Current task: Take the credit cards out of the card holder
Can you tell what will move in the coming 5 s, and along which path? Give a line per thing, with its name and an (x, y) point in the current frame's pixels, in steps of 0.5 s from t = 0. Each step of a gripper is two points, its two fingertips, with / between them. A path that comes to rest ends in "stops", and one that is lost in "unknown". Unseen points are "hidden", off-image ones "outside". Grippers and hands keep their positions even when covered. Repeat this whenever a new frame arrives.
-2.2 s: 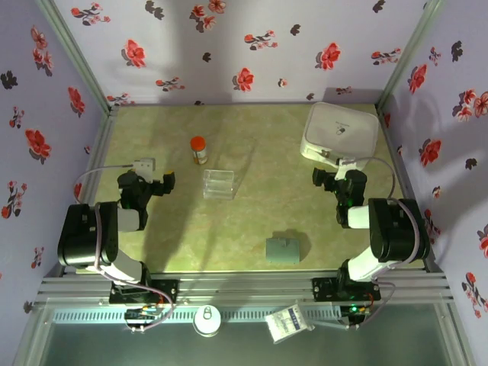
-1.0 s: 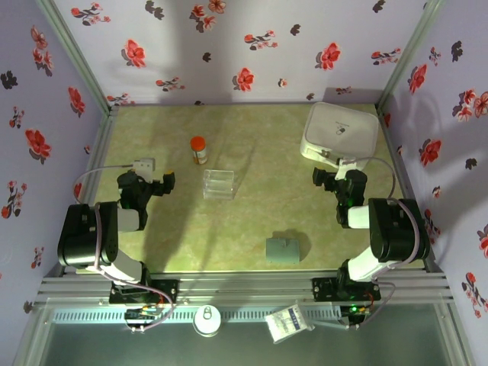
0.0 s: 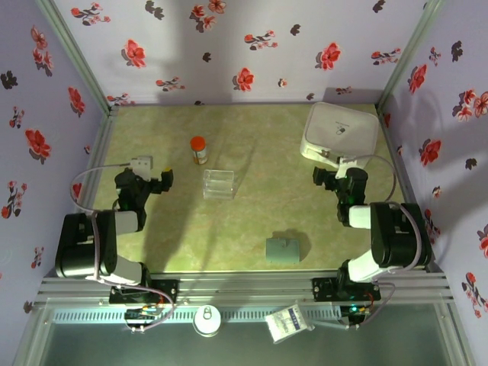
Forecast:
clear plastic box: (219, 185) (219, 185) (219, 185) (219, 185) (219, 185) (219, 185) (227, 184) (235, 182) (243, 180) (247, 177) (249, 173)
robot's left gripper: (141, 166)/(166, 167) (132, 161)/(159, 158) (134, 164)/(158, 153) (156, 181)/(175, 170) (182, 184)/(198, 175) (198, 186)/(211, 178) (211, 187)/(223, 178) (224, 186)/(236, 178) (229, 176)/(240, 168) (233, 175)/(244, 167) (236, 170)/(247, 161)
robot's right gripper: (320, 167)/(345, 168) (327, 155)/(353, 159) (313, 160)/(333, 167) (289, 172)/(306, 178) (277, 176)/(294, 182) (272, 177)/(289, 182) (263, 178)/(279, 183) (258, 184)/(268, 187) (256, 182)/(265, 183) (251, 178)/(262, 180) (253, 170)/(264, 172)

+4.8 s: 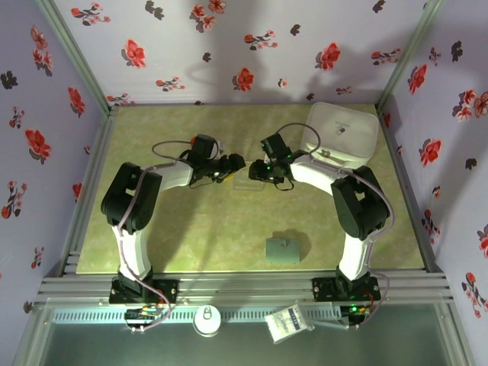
robot's left gripper: (235, 172)/(246, 164) (235, 164)/(246, 156) (231, 164)/(242, 155) (227, 166)/(238, 157) (229, 172)/(241, 165) (227, 175)/(239, 167) (227, 176)/(238, 169) (225, 180)/(237, 172) stops
robot's right gripper: (252, 175)/(263, 176) (252, 165)/(263, 167) (254, 165)/(267, 167) (263, 179)/(278, 179) (268, 213)/(283, 211) (270, 253)/(286, 251) (259, 269)/(277, 266) (249, 243)/(269, 240) (267, 237)/(288, 235) (265, 242)/(291, 242) (267, 238)/(294, 234)

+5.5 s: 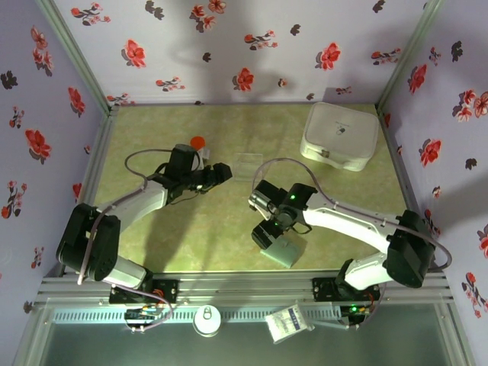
green card holder: (281, 251) (281, 251) (281, 251) (281, 251) (282, 249) (283, 247) (281, 245) (279, 242) stops
robot's left gripper: (220, 180)/(232, 173) (218, 181)/(230, 173) (214, 181)/(226, 172) (214, 181)/(226, 173) (213, 182)/(226, 174) (213, 182)/(226, 174) (214, 181)/(226, 173) (199, 180)/(211, 170) (192, 186)/(203, 176) stops
robot's right gripper: (262, 240)/(281, 221) (268, 243)/(282, 220) (263, 243)/(283, 225) (278, 256)/(301, 241) (272, 263)/(295, 245) (270, 253)/(294, 240) (270, 252)/(292, 242) (258, 233)/(279, 226) (253, 230)/(278, 222) (266, 245)/(291, 235) (265, 245)/(285, 237)

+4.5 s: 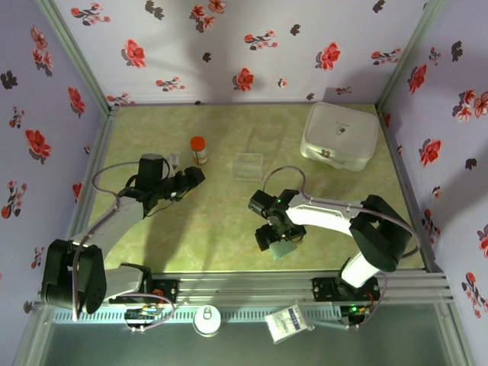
green card holder: (278, 240) (277, 242) (258, 225) (251, 211) (248, 206) stops
robot's left gripper: (192, 185)/(204, 175) (193, 184)/(204, 173) (199, 186)/(209, 175) (212, 190)/(222, 181) (216, 194)/(223, 187) (230, 195)/(232, 193) (235, 193)/(235, 193) (236, 194)/(236, 194) (243, 197)/(243, 197) (243, 202)/(243, 202) (243, 201)/(243, 201)
robot's right gripper: (266, 245)/(292, 235) (265, 246)/(285, 237) (248, 225)/(265, 222) (239, 205)/(256, 205) (236, 203)/(258, 203) (246, 201)/(258, 201) (244, 201)/(253, 201) (245, 204)/(252, 203) (249, 203)/(249, 203) (250, 202)/(251, 202) (253, 201)/(253, 201)

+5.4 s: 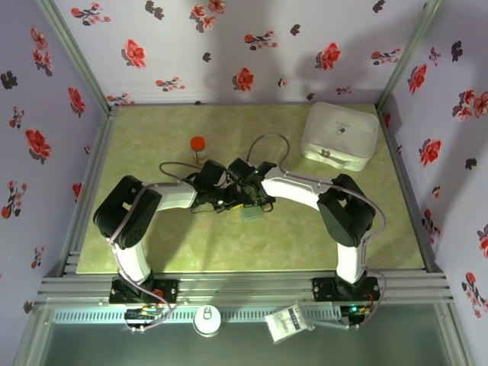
green card holder: (250, 205) (249, 206) (246, 206) (248, 206) (247, 206) (246, 205) (244, 202) (240, 201) (236, 201) (239, 201) (241, 201)
robot's left gripper: (242, 202)/(242, 202) (241, 202)/(241, 201) (237, 202)/(241, 200) (233, 202)/(239, 199) (235, 205)/(240, 202) (235, 199)/(240, 196) (224, 193)/(229, 190) (215, 194)/(221, 191) (216, 196)/(220, 194) (223, 199)/(223, 199) (225, 199)/(225, 199)
robot's right gripper: (258, 199)/(258, 199) (266, 197)/(267, 197) (262, 201)/(268, 201) (259, 201)/(264, 201) (259, 203)/(261, 203) (261, 201)/(262, 201) (259, 195)/(260, 196) (248, 190)/(249, 190) (251, 189)/(252, 189) (266, 197)/(267, 197) (267, 199)/(268, 200)

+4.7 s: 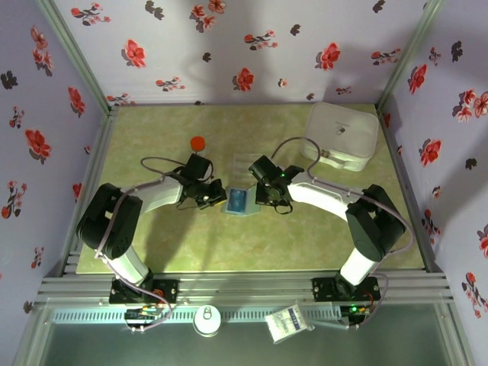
robot's right gripper: (266, 199)/(267, 199) (268, 200)/(269, 200) (269, 203)/(270, 203) (269, 203)/(270, 203) (268, 202)/(272, 202) (268, 200)/(277, 201) (275, 196)/(285, 197) (278, 202)/(288, 202) (278, 199)/(288, 200) (266, 186)/(277, 188) (243, 192)/(250, 195)

